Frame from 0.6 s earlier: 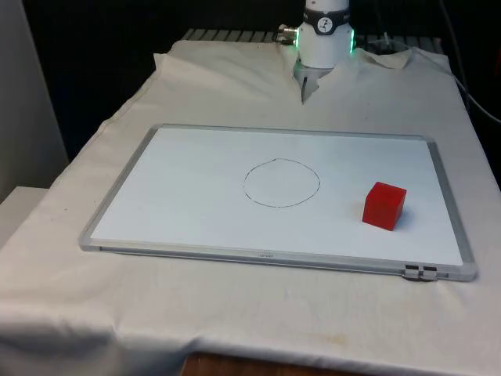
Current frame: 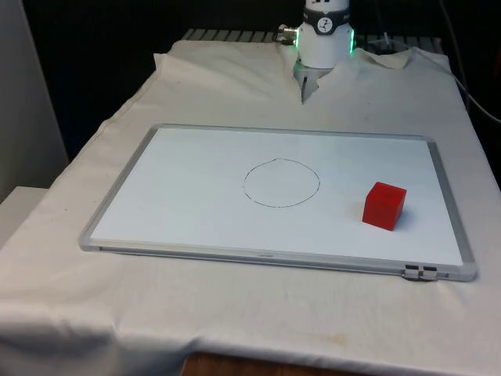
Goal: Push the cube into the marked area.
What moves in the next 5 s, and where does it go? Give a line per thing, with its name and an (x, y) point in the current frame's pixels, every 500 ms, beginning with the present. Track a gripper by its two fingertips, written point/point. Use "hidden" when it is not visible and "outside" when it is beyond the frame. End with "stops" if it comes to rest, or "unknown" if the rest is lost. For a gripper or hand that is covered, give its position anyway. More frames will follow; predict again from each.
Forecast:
red cube: (384, 206) (384, 206) (384, 206) (384, 206) (384, 206) (384, 206) (384, 206) (384, 206) (383, 206) (364, 197) (353, 187)
black robot gripper: outside outside outside (434, 53)/(439, 54) (454, 96)/(460, 97) (458, 146)/(464, 147) (452, 188)/(459, 188) (425, 215)/(431, 216) (399, 220)/(405, 221) (373, 214)/(378, 215) (369, 201)/(374, 203)

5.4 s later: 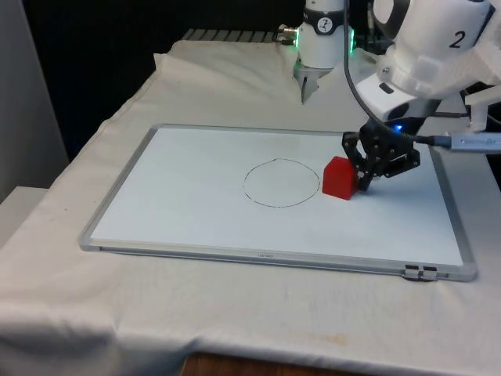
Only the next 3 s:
red cube: (341, 178) (324, 173) (309, 170) (290, 168) stops
black robot gripper: (359, 189)/(364, 190) (341, 182)/(346, 184) (325, 173)/(328, 177) (308, 167)/(312, 170) (316, 162)/(320, 165) (333, 161)/(337, 164) (340, 161)/(344, 164)

